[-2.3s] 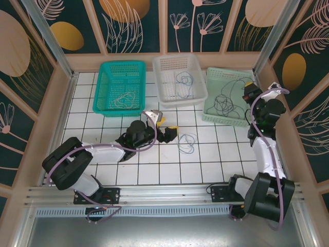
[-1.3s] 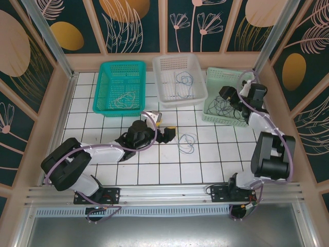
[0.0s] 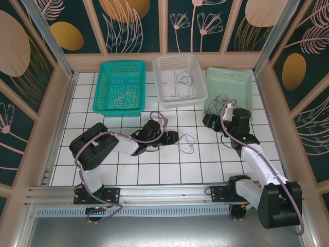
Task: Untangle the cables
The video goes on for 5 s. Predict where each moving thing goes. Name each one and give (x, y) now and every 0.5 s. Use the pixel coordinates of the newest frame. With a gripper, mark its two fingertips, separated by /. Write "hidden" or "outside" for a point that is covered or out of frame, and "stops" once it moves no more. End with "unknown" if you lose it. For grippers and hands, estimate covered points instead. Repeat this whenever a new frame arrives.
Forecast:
white cable: (186, 143) (183, 142) (180, 141) (177, 140) (172, 131) (170, 121) (166, 112) (161, 104) (160, 104) (157, 103) (148, 94)
blue cable: (187, 144) (185, 144) (184, 144) (183, 144) (183, 144) (182, 143) (180, 142) (174, 140) (163, 140) (162, 138) (163, 137)
robot's left gripper: (172, 137)/(179, 137) (176, 137)/(178, 137) (175, 135)/(175, 135) (171, 125)/(171, 125) (167, 116)/(167, 116) (159, 108)/(159, 108) (156, 103)/(156, 103) (146, 95)/(146, 95) (148, 95)/(148, 95) (148, 93)/(148, 93) (137, 84)/(137, 84)
robot's right gripper: (204, 117)/(212, 119) (202, 121)/(210, 123) (198, 127)/(206, 128) (193, 130)/(199, 129) (192, 127)/(199, 128) (189, 130)/(197, 130) (181, 137)/(189, 136) (180, 140)/(189, 140) (170, 140)/(181, 140) (162, 136)/(172, 136) (169, 136)/(173, 135)

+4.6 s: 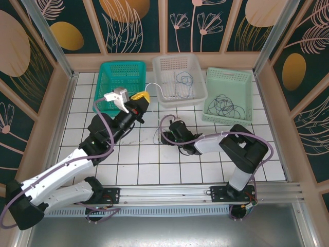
white cable: (156, 102) (146, 92) (134, 78) (131, 70) (117, 58) (110, 60) (114, 71) (119, 86) (121, 94) (121, 95) (121, 96)
blue cable: (162, 137) (163, 137) (164, 132) (164, 132) (168, 136) (171, 138) (172, 140) (172, 138) (173, 132) (175, 125) (177, 121)
robot's left gripper: (147, 93)/(147, 93) (134, 80)/(134, 80) (119, 59)/(119, 59) (117, 45)/(117, 45) (91, 25)/(91, 25) (93, 28)/(94, 28) (97, 43)/(98, 43) (106, 70)/(118, 68) (131, 81)/(144, 84) (152, 110)/(160, 115) (167, 116)/(172, 120)
robot's right gripper: (164, 136)/(172, 135) (170, 136)/(172, 135) (171, 136)/(171, 136) (172, 137)/(172, 137) (174, 137)/(174, 137) (179, 140)/(179, 140) (180, 141)/(180, 141) (180, 139)/(180, 139) (175, 128)/(175, 128) (180, 120)/(180, 120) (178, 118)/(178, 117)

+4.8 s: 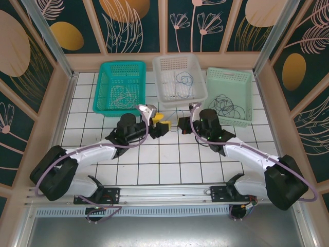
blue cable: (176, 120) (177, 121) (178, 121) (179, 108) (182, 95) (183, 90) stops
robot's left gripper: (163, 116)/(170, 122) (168, 112)/(169, 113) (159, 112)/(160, 113) (146, 105)/(154, 108) (136, 105)/(148, 109) (138, 109)/(149, 112) (133, 112)/(148, 116) (118, 115)/(137, 115) (102, 117)/(122, 115) (78, 130)/(98, 124) (83, 118)/(102, 114)
robot's right gripper: (178, 119)/(178, 119) (181, 119)/(181, 119) (188, 121)/(188, 121) (188, 114)/(188, 114) (192, 97)/(192, 97) (192, 79)/(192, 80) (187, 84)/(197, 88) (214, 102)/(230, 104) (224, 112)/(240, 115) stops

